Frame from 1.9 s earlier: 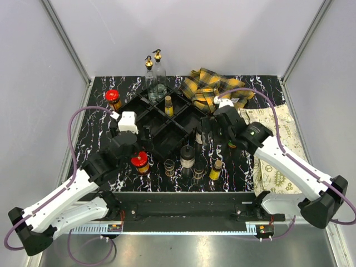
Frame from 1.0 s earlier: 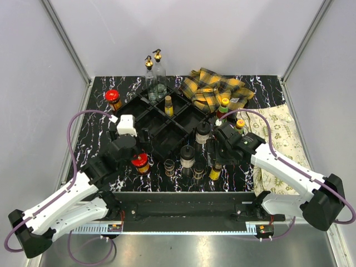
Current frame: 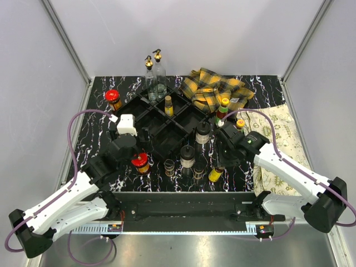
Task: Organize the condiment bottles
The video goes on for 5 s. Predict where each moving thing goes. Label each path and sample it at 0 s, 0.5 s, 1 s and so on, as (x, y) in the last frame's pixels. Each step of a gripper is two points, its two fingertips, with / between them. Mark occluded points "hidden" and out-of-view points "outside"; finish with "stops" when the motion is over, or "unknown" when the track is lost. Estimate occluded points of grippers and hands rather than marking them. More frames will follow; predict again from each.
small yellow-label bottle: (216, 173) (204, 138) (191, 103) (180, 88) (179, 99) (178, 103) (179, 104) (177, 106) (174, 109) stops
right gripper: (219, 166)/(227, 165) (204, 132)/(212, 132) (189, 99)/(197, 98) (177, 85)/(185, 84) (176, 95)/(184, 94) (174, 100)/(183, 99) (171, 100)/(185, 99) (171, 102)/(186, 101) (173, 104)/(186, 103) stops

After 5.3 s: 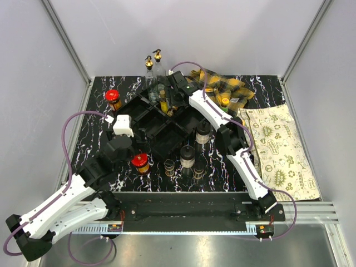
left gripper: (108, 132)/(142, 130) (108, 132)/(142, 130) (108, 132)/(142, 130) (108, 132)/(142, 130) (108, 132)/(142, 130) (108, 132)/(142, 130) (110, 131)/(143, 130) (123, 125)/(155, 126) (147, 112)/(172, 114) (158, 108)/(177, 110) (161, 112)/(173, 114)
right gripper: (170, 105)/(184, 105) (174, 104)/(185, 103) (176, 103)/(186, 103) (177, 102)/(188, 103) (179, 102)/(190, 102) (179, 102)/(190, 102) (180, 101)/(191, 102) (181, 103)/(192, 104) (197, 98)/(210, 99) (215, 95)/(230, 96) (218, 106)/(232, 107)

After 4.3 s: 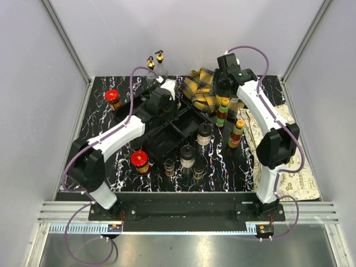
left gripper: (157, 107)/(178, 109) (160, 111)/(174, 113) (163, 113)/(173, 115) stops
right gripper: (214, 92)/(229, 93) (217, 102)/(231, 104) (218, 108)/(232, 109) (217, 110)/(232, 111) (217, 110)/(232, 111) (217, 110)/(232, 111) (217, 110)/(232, 111) (217, 111)/(232, 112) stops

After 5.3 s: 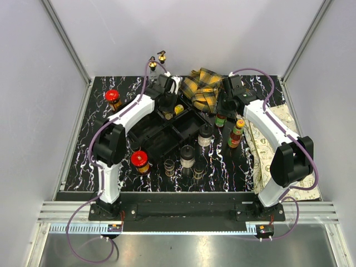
left gripper: (165, 109)/(173, 111) (163, 108)/(173, 110) (165, 112)/(175, 114) (166, 112)/(177, 115) (164, 113)/(175, 115) (161, 113)/(171, 115) (162, 114)/(172, 115) (164, 114)/(173, 116) (162, 113)/(171, 115) (160, 113)/(169, 114) (159, 114)/(167, 116)

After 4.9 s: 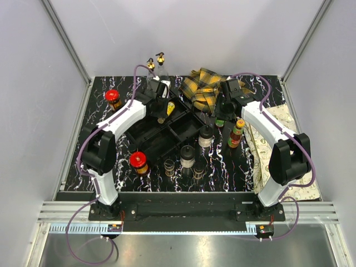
small yellow-label bottle: (168, 111) (170, 109) (173, 107) (173, 113) (171, 124) (164, 139) (162, 145) (162, 145) (162, 146) (163, 146) (160, 145)
left gripper: (158, 115)/(166, 116) (160, 113)/(168, 115) (162, 111)/(170, 114) (161, 111)/(170, 114) (158, 113)/(170, 116) (153, 119)/(167, 123) (152, 133)/(167, 136) (154, 139)/(168, 142) (156, 145)/(169, 148) (158, 146)/(168, 148) (155, 144)/(165, 146)
right gripper: (216, 118)/(231, 119) (206, 111)/(219, 117) (196, 104)/(206, 114) (181, 98)/(190, 111) (174, 99)/(182, 112) (175, 110)/(185, 120) (173, 118)/(189, 123) (177, 115)/(192, 121) (180, 113)/(195, 120) stops

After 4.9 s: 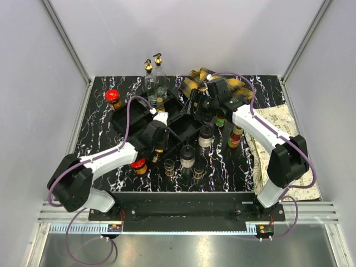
small yellow-label bottle: (160, 147) (158, 137) (154, 114) (148, 109) (145, 111) (143, 113) (141, 114) (141, 114) (141, 113) (147, 110) (155, 106)
left gripper: (156, 145)/(165, 147) (154, 136)/(163, 138) (148, 112)/(157, 109) (140, 106)/(148, 100) (138, 112)/(144, 104) (135, 114)/(140, 105) (133, 116)/(138, 107) (133, 116)/(138, 106) (133, 115)/(138, 106) (136, 117)/(144, 105) (141, 119)/(153, 105)
right gripper: (180, 113)/(195, 120) (181, 113)/(197, 118) (176, 116)/(193, 120) (161, 123)/(176, 123) (157, 124)/(169, 119) (153, 124)/(163, 117) (150, 122)/(157, 116) (150, 122)/(156, 115) (150, 121)/(155, 115) (156, 119)/(160, 113) (164, 116)/(167, 109)

